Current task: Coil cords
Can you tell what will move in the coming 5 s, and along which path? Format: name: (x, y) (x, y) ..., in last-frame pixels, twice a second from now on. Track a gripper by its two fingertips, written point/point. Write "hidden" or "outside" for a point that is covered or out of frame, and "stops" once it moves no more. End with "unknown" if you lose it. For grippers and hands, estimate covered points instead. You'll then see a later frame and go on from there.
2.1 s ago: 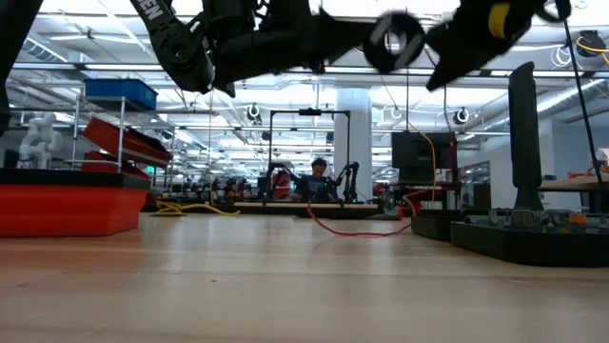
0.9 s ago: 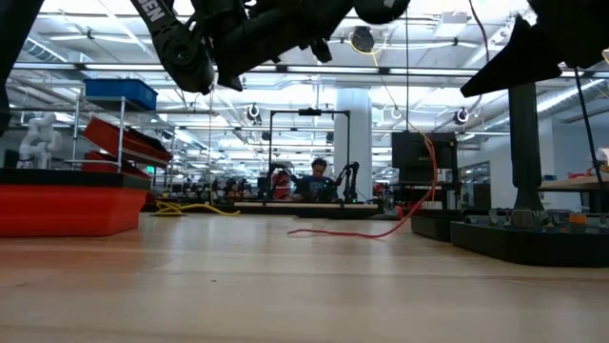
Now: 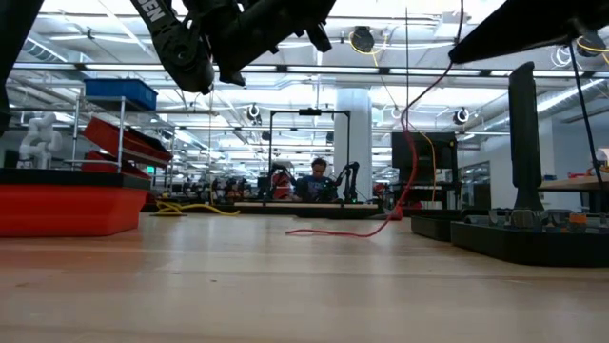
black wire spool: hidden hidden hidden hidden (379, 2) (380, 6) (379, 9) (381, 10) (390, 13) (393, 13) (399, 36)
red cord: (411, 145) (410, 144) (415, 143) (407, 156) (376, 165) (367, 151) (366, 152) (369, 152) (382, 153) (391, 157) (402, 160)
robot's left gripper: outside outside outside outside outside outside (379, 13)/(379, 13) (382, 19)/(382, 19) (379, 8)/(379, 8) outside (382, 24)/(382, 24)
robot's right gripper: (456, 59)/(457, 59) (452, 38)/(453, 39) (459, 34)/(459, 34) (415, 69)/(415, 69) (366, 92)/(366, 92) (377, 72)/(377, 72) (360, 66)/(360, 66) (372, 73)/(372, 73) (391, 76)/(391, 76) (404, 86)/(404, 86) (419, 92)/(419, 92)

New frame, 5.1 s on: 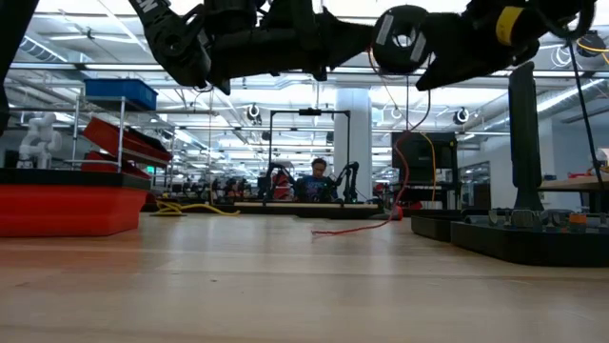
black wire spool: (401, 40) (395, 35) (390, 30) (386, 32) (387, 61) (387, 68) (385, 56) (383, 44) (389, 110) (395, 196) (399, 203)
red cord: (404, 161) (404, 163) (404, 165) (371, 154) (359, 154) (371, 154) (394, 153) (418, 152) (418, 189) (399, 217) (389, 217)
robot's left gripper: (383, 32)/(383, 32) (380, 48)/(380, 48) (373, 24)/(373, 24) (369, 23)/(369, 23) (373, 51)/(373, 51) (374, 79)/(374, 79) (378, 83)/(378, 83) (373, 24)/(373, 24) outside (357, 102)/(357, 102) (315, 151)/(316, 151)
robot's right gripper: (422, 87)/(422, 87) (430, 72)/(430, 72) (408, 79)/(408, 79) (364, 72)/(364, 72) (343, 61)/(343, 61) (377, 52)/(377, 52) (431, 66)/(431, 66) (431, 55)/(431, 55) (403, 94)/(403, 94) (414, 160)/(418, 157) (433, 168)/(441, 164)

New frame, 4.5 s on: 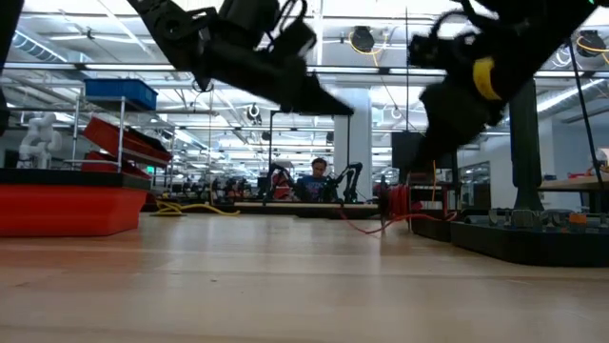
black wire spool: (395, 202) (399, 203) (396, 202) (395, 202) (394, 201) (398, 201) (415, 201) (447, 202) (454, 203) stops
red cord: (398, 219) (389, 216) (397, 219) (399, 219) (399, 220) (399, 220) (401, 218) (406, 214) (414, 212) stops
robot's left gripper: (353, 110)/(354, 110) (317, 145)/(317, 145) (361, 154)/(362, 154) (383, 165)/(385, 165) (391, 170)/(393, 170) (386, 179)/(387, 180) (396, 174)/(396, 174) (400, 208)/(401, 208) (403, 199)/(403, 199) (428, 169)/(429, 169) (427, 159)/(433, 161)
robot's right gripper: (417, 165)/(422, 162) (432, 167)/(440, 163) (421, 164)/(430, 162) (417, 196)/(428, 192) (413, 202)/(424, 198) (412, 198)/(422, 194) (412, 197)/(422, 193) (409, 196)/(420, 193) (483, 169)/(490, 166) (530, 155)/(534, 153) (523, 153)/(527, 152)

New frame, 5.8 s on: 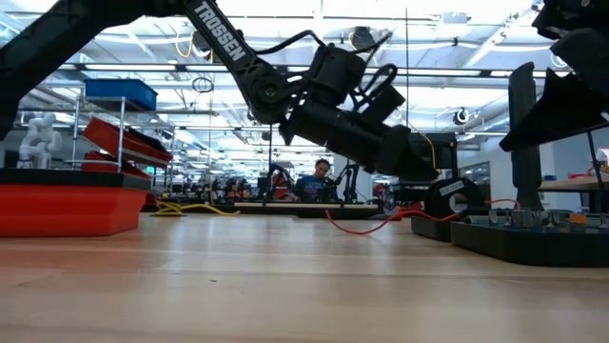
black wire spool: (454, 203) (460, 203) (466, 203) (467, 203) (462, 203) (458, 203) (454, 203) (442, 203) (424, 203) stops
red cord: (418, 212) (419, 214) (421, 215) (421, 215) (420, 215) (419, 215) (419, 214) (414, 213) (405, 210) stops
robot's left gripper: (432, 172)/(438, 174) (438, 188)/(441, 190) (438, 192)/(439, 192) (438, 192)/(442, 195) (434, 187)/(439, 190) (435, 191)/(438, 193) (440, 190)/(441, 191) (437, 192)/(437, 192) (415, 120)/(415, 120) (401, 175)/(402, 177) (414, 182)/(415, 183)
robot's right gripper: (507, 147)/(512, 147) (504, 146)/(508, 146) (510, 150)/(514, 150) (521, 174)/(529, 173) (491, 190)/(499, 192) (468, 190)/(477, 191) (459, 191)/(467, 192) (467, 188)/(474, 189) (479, 164)/(484, 166) (474, 159)/(479, 161) (460, 168)/(467, 169)

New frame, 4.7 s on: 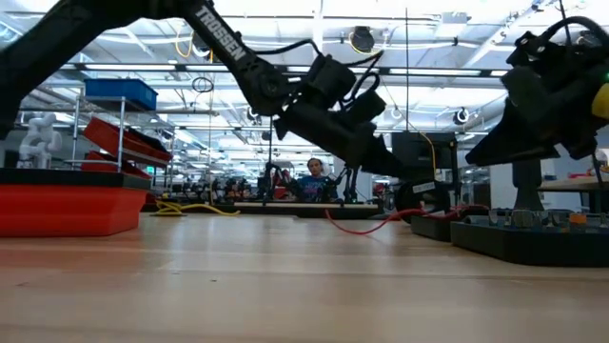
black wire spool: (422, 203) (423, 203) (435, 202) (445, 201) (427, 187) (409, 190) (394, 130) (372, 57) (361, 15) (368, 5) (372, 7)
red cord: (405, 212) (405, 212) (409, 212) (412, 212) (407, 216) (405, 215) (414, 191) (411, 138) (397, 123) stops
robot's left gripper: (410, 175)/(412, 176) (417, 177)/(419, 177) (426, 189)/(427, 190) (430, 189)/(430, 190) (410, 182)/(410, 182) (390, 183)/(390, 183) (381, 119)/(381, 119) (353, 46)/(353, 46) (345, 15)/(345, 15) outside (361, 4)/(361, 4)
robot's right gripper: (471, 160)/(476, 162) (457, 175)/(463, 176) (447, 190)/(453, 190) (444, 196)/(444, 196) (433, 190)/(433, 190) (445, 184)/(445, 184) (436, 158)/(443, 158) (426, 63)/(436, 62) (410, 30)/(417, 33) (393, 20)/(398, 25) (388, 17)/(389, 19)

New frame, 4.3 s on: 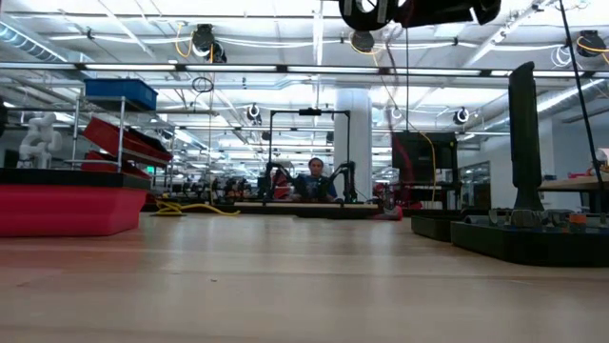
black wire spool: (366, 4) (370, 6) (375, 8) (377, 10) (372, 2) (377, 0) (373, 17) (364, 42) (368, 39) (376, 29) (390, 1)
red cord: (393, 127) (395, 125) (398, 124) (386, 124) (415, 125) (422, 125) (427, 125) (418, 133) (422, 133) (433, 130) (457, 88)
robot's left gripper: outside (359, 6)/(359, 6) (354, 16)/(354, 16) (353, 15)/(353, 15) outside outside outside (364, 29)/(364, 29) (365, 32)/(365, 32) (375, 12)/(375, 12) outside
robot's right gripper: (397, 19)/(403, 23) (387, 16)/(390, 20) (392, 23)/(393, 24) (391, 22)/(392, 23) (388, 17)/(389, 18) (386, 11)/(387, 13) (395, 23)/(396, 24) (428, 33)/(429, 34) (414, 50)/(423, 51) (421, 70)/(425, 70) (423, 71)/(423, 71)

